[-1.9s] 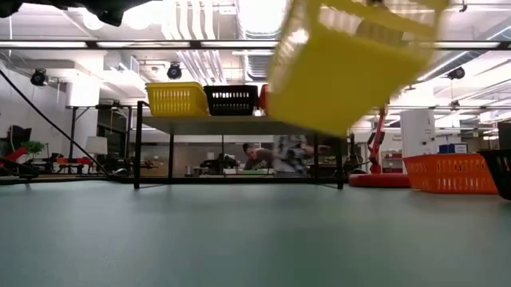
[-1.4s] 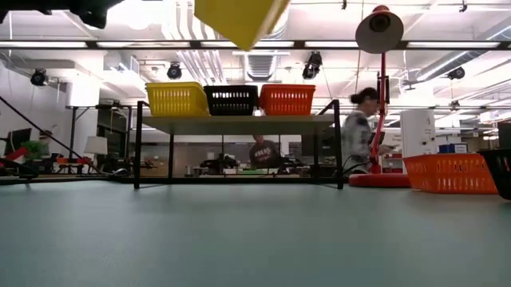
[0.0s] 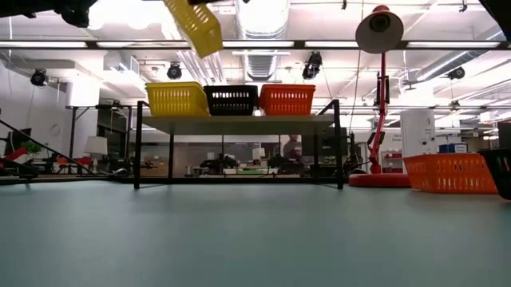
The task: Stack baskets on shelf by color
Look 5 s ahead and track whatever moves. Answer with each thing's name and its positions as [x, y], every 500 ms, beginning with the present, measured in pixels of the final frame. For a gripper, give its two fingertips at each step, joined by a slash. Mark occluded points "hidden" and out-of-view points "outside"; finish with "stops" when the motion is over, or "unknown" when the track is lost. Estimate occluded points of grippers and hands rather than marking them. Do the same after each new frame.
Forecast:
yellow plastic basket: [192, 18] [189, 36] [189, 55] [190, 61] [186, 73] [179, 87] [176, 95] stops
robot's right gripper: outside [187, 23]/[187, 23] [185, 41]/[185, 41] [186, 50]/[186, 50] [186, 52]/[189, 52] [185, 48]/[191, 48] [239, 33]/[239, 34] [300, 74]/[300, 74] [336, 85]/[336, 85] [371, 107]/[376, 110] [421, 147]/[436, 146]

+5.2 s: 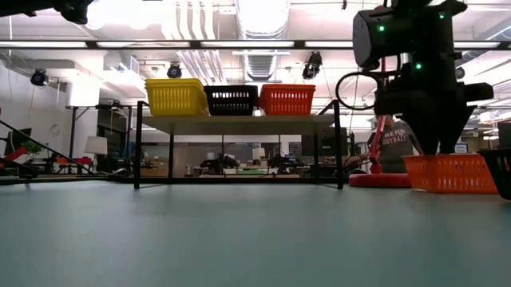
orange plastic basket: [455, 173] [454, 173] [454, 173] [456, 173] [436, 173] [374, 111] [313, 49] [265, 8] [275, 45] [282, 77] [281, 82]
robot's right gripper: [429, 158]/[443, 155] [427, 161]/[440, 158] [401, 151]/[416, 149] [409, 169]/[420, 168] [404, 170]/[405, 170] [378, 121]/[378, 121] outside outside [284, 54]/[284, 54] [285, 70]/[285, 70] [285, 73]/[285, 73]

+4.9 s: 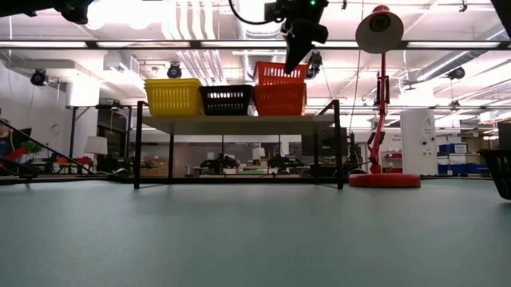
orange plastic basket: [280, 82] [282, 81] [281, 84] [280, 93] [281, 95] stops
robot's right gripper: [285, 74]/[285, 74] [283, 72]/[283, 72] [289, 73]/[289, 73] [286, 68]/[287, 68] [293, 83]/[294, 83] [296, 89]/[296, 88] [300, 89]/[300, 88] [299, 57]/[299, 58] [370, 23]/[370, 23] outside outside

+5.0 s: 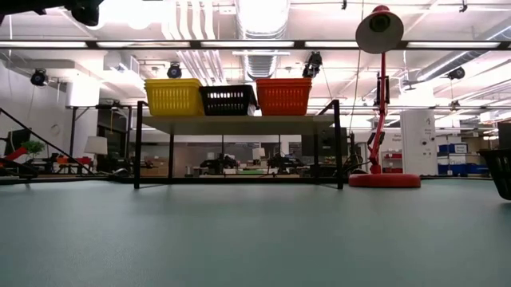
black plastic basket: [509, 174] [509, 174] [503, 163] [396, 75] [309, 15] [267, 17] [250, 42] [234, 68] [232, 71] [228, 96] [228, 96]
robot's right gripper: outside outside outside outside outside outside [224, 27]/[224, 27] [222, 66]/[222, 66] [220, 69]/[220, 69] [220, 68]/[222, 67] [230, 52]/[231, 52]

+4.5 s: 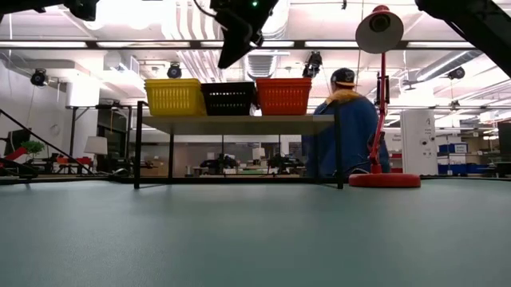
robot's left gripper: outside outside outside [93, 22]/[90, 22] [83, 24]/[81, 24] [85, 31]/[83, 31] [96, 54]/[94, 54] [98, 75]/[96, 75] stops
robot's right gripper: [220, 68]/[222, 67] [230, 52]/[231, 52] [251, 57]/[251, 57] [318, 52]/[318, 52] [376, 44]/[376, 44] [395, 57]/[395, 57] [396, 74]/[396, 74] stops

